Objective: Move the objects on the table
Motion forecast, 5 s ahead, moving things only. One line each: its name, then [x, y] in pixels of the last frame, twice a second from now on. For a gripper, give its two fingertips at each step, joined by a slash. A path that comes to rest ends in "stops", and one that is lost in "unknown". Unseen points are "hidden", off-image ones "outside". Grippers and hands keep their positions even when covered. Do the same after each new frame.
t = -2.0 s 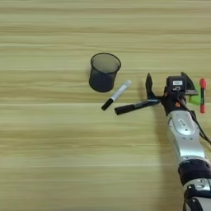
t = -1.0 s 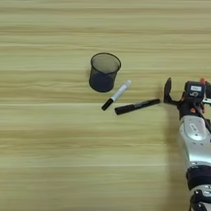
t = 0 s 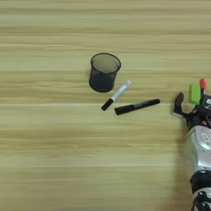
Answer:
green rectangular eraser: [195, 94] [195, 94] [194, 93] [187, 91] [175, 88] [162, 86] [157, 86] stops
red-capped marker: [203, 96] [203, 96] [202, 96] [198, 95] [193, 92] [191, 91] stops
black marker: [137, 107] [137, 107] [137, 107] [137, 107] [137, 107] [137, 107] [134, 107] [133, 108] stops
robot gripper: [182, 92]/[209, 98] [181, 89]/[209, 95] [183, 90]/[207, 94] [180, 89]/[196, 92] [171, 87]/[182, 89] [159, 86]/[169, 87] [153, 87]/[166, 88] [157, 88]/[181, 90] [176, 88]/[207, 92] [179, 89]/[204, 93] [181, 91]/[201, 93]

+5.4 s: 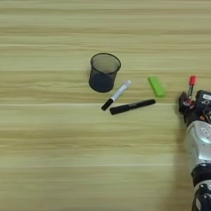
green rectangular eraser: [157, 87] [157, 87] [157, 87] [156, 87] [154, 87] [154, 87] stops
red-capped marker: [191, 91] [189, 90] [186, 89] [181, 88] [167, 85] [167, 85] stops
robot gripper: [184, 92]/[199, 93] [184, 91]/[195, 93] [184, 91]/[191, 92] [180, 90]/[184, 91] [164, 87]/[169, 88] [163, 87]/[168, 88] [159, 88]/[170, 89] [149, 91]/[169, 89] [129, 97]/[154, 90] [101, 107]/[126, 92] [106, 107]/[133, 92]

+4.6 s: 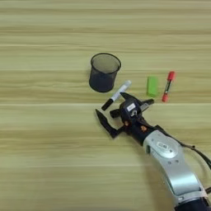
black marker: [132, 108] [135, 108] [144, 107] [153, 103] [162, 99] stops
white marker with black cap: [116, 95] [119, 93] [121, 91] stops
robot gripper: [96, 109]/[120, 92] [109, 108]/[135, 93] [123, 111]/[151, 97] [140, 111]/[170, 102] [156, 112]/[189, 107] [149, 108]/[181, 105] [142, 105]/[174, 103] [143, 105]/[174, 104] [143, 103]/[174, 105] [148, 103]/[171, 104] [154, 102]/[168, 103]

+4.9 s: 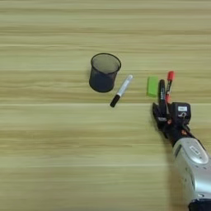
green rectangular eraser: [152, 87] [150, 86] [148, 86] [148, 86] [148, 86] [154, 86] [157, 86] stops
black marker: [162, 99] [160, 96] [156, 90] [142, 89] [139, 92] [149, 93] [154, 94] stops
robot gripper: [154, 103]/[168, 103] [156, 102]/[166, 102] [155, 98]/[162, 98] [142, 96]/[148, 96] [138, 99]/[145, 99] [147, 100]/[154, 100] [150, 100]/[159, 100] [145, 100]/[163, 101] [132, 96]/[161, 94] [117, 95]/[148, 90] [106, 93]/[134, 87]

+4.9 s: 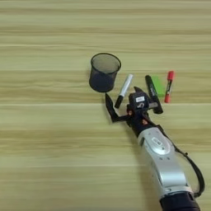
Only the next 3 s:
white marker with black cap: [124, 91] [124, 91] [124, 91] [125, 90] [125, 89] [125, 87] [125, 86]
robot gripper: [106, 93]/[135, 87] [106, 95]/[134, 90] [110, 94]/[132, 91] [113, 93]/[130, 92] [117, 92]/[130, 91] [122, 91]/[130, 89] [126, 89]/[131, 88]

